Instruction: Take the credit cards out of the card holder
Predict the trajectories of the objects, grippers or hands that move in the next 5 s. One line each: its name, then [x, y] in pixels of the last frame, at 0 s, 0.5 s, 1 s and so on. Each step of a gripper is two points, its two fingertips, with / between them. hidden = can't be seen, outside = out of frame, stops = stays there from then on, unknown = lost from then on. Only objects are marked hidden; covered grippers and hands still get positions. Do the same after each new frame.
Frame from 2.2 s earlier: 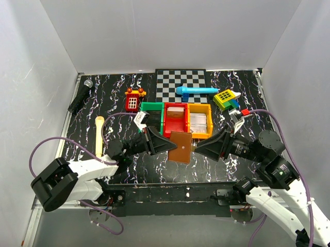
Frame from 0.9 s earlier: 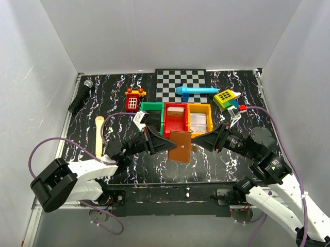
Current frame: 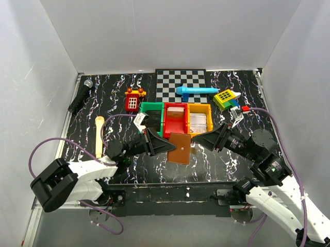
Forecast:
brown leather card holder: [179, 149] [178, 149] [180, 148] [182, 149] [184, 153] [190, 155] [200, 155] [200, 155] [198, 155] [189, 154] [185, 154]
black credit card: hidden hidden hidden hidden hidden hidden hidden hidden [192, 154] [184, 154] [180, 154]
robot's left gripper: [176, 146]/[176, 146] [176, 146]/[175, 146] [177, 145]/[176, 145] [180, 146]/[180, 146] [181, 143]/[180, 144] [180, 137]/[181, 143] [190, 145]/[196, 151] [194, 146]/[204, 153] [192, 151]/[198, 154] [187, 151]/[188, 151] [182, 150]/[182, 150]
robot's right gripper: [193, 136]/[196, 135] [192, 137]/[195, 136] [188, 136]/[190, 135] [185, 142]/[187, 139] [185, 144]/[185, 144] [190, 146]/[191, 146] [200, 147]/[201, 147] [201, 147]/[201, 147] [201, 147]/[201, 147] [197, 149]/[200, 148] [189, 152]/[202, 149]

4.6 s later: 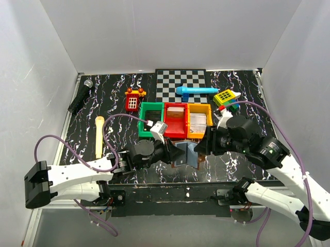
brown leather card holder: [186, 154] [185, 155] [184, 154] [181, 154] [179, 155] [177, 157] [175, 159] [175, 160] [176, 162] [174, 164] [174, 164]
black credit card: [181, 154] [179, 154] [177, 154] [175, 154] [172, 155] [170, 156] [168, 159] [168, 160] stops
robot's left gripper: [184, 151]/[184, 151] [182, 150]/[182, 150] [180, 150]/[181, 150] [177, 151]/[177, 151] [174, 152]/[175, 152] [172, 154]/[172, 154] [170, 156]/[170, 156] [171, 156]/[171, 156] [172, 158]/[173, 158] [170, 161]/[171, 161] [158, 160]/[164, 159]
robot's right gripper: [194, 149]/[202, 148] [186, 154]/[200, 150] [192, 150]/[197, 149] [190, 152]/[195, 150] [184, 153]/[195, 148] [186, 150]/[196, 147] [182, 155]/[185, 154] [178, 159]/[179, 159] [181, 161]/[181, 161] stops

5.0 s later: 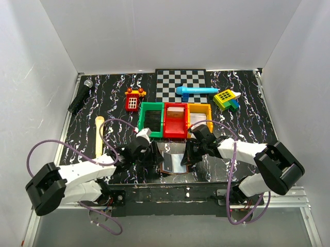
robot's left gripper: [157, 160]/[164, 159] [170, 153]/[170, 153] [167, 165]/[167, 165] [166, 165]/[166, 165] [164, 164]/[164, 164] stops
robot's right gripper: [182, 163]/[182, 163] [182, 164]/[183, 164] [183, 164]/[183, 164] [185, 165]/[185, 165] [181, 150]/[182, 150] [164, 158]/[168, 158] [168, 164]/[172, 164] stops

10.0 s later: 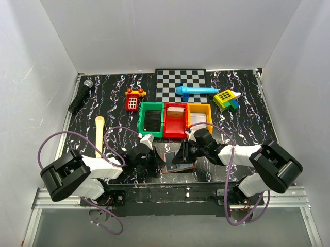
black credit card: [171, 161] [171, 161] [173, 161] [173, 161] [174, 162] [174, 162] [175, 161] [177, 160] [178, 160] [179, 160] [182, 158]
robot's right gripper: [172, 161]/[174, 162] [172, 161]/[175, 162] [171, 162]/[174, 163] [170, 162]/[174, 163] [171, 162]/[174, 163] [172, 162]/[175, 163] [173, 162]/[176, 163] [175, 161]/[178, 162] [176, 161]/[179, 162] [179, 160]/[181, 160] [181, 160]/[181, 160]

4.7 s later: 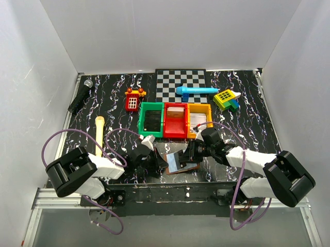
brown leather card holder: [181, 162] [178, 163] [175, 163] stops
black credit card: [180, 160] [185, 156] [189, 152] [185, 153] [176, 166] [171, 169] [167, 164] [166, 161] [166, 158] [167, 159] [168, 162]
robot's left gripper: [169, 165]/[169, 165] [168, 166]/[168, 166] [162, 166]/[166, 166] [157, 142]/[166, 145] [157, 146]/[162, 157] [168, 165]/[168, 169] [165, 165]/[165, 165] [161, 156]/[161, 156] [161, 154]/[161, 154] [161, 151]/[161, 156] [159, 136]/[162, 147]
robot's right gripper: [179, 160]/[181, 160] [181, 160]/[181, 160] [190, 156]/[190, 156] [188, 145]/[188, 145] [175, 168]/[175, 168] [172, 173]/[172, 173] [176, 169]/[178, 160] [178, 160]/[183, 150] [174, 158]/[176, 152] [172, 156]/[172, 156] [175, 159]/[175, 159]

